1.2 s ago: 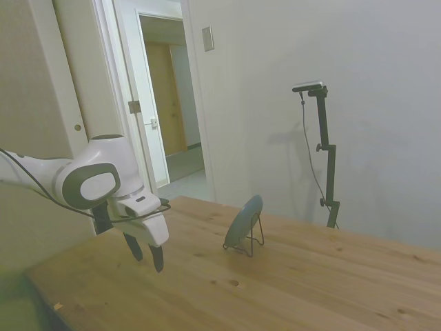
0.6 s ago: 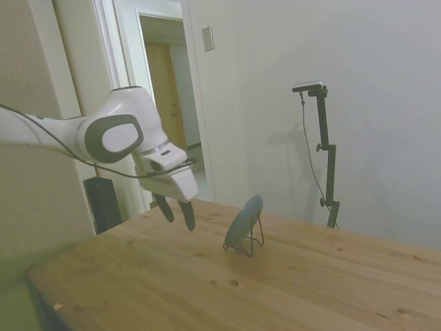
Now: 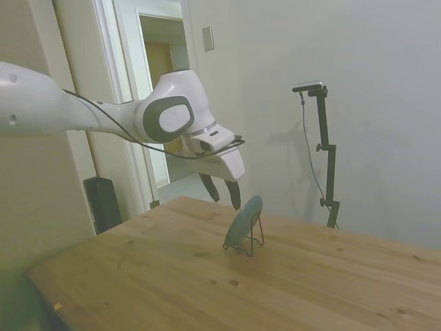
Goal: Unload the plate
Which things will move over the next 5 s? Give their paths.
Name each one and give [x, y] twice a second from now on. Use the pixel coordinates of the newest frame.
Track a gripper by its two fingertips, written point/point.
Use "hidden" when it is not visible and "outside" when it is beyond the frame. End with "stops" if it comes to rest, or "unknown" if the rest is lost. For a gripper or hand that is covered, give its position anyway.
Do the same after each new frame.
teal plate: [244, 221] [244, 221] [244, 221] [244, 221] [244, 221] [243, 221] [240, 211] [228, 200] [187, 220] [145, 240] [158, 262]
black wire plate stand: [245, 237] [245, 237] [245, 237] [245, 237] [245, 237] [243, 236] [238, 234] stops
gripper: [237, 207]/[218, 200] [255, 204]/[237, 199] [256, 208]/[238, 203] [256, 210]/[239, 205] [254, 210]/[240, 206] [251, 209]/[243, 207] [248, 206]/[248, 206] [242, 180]/[242, 180] [182, 184]/[182, 184] [163, 234]/[163, 234] [180, 267]/[180, 267]

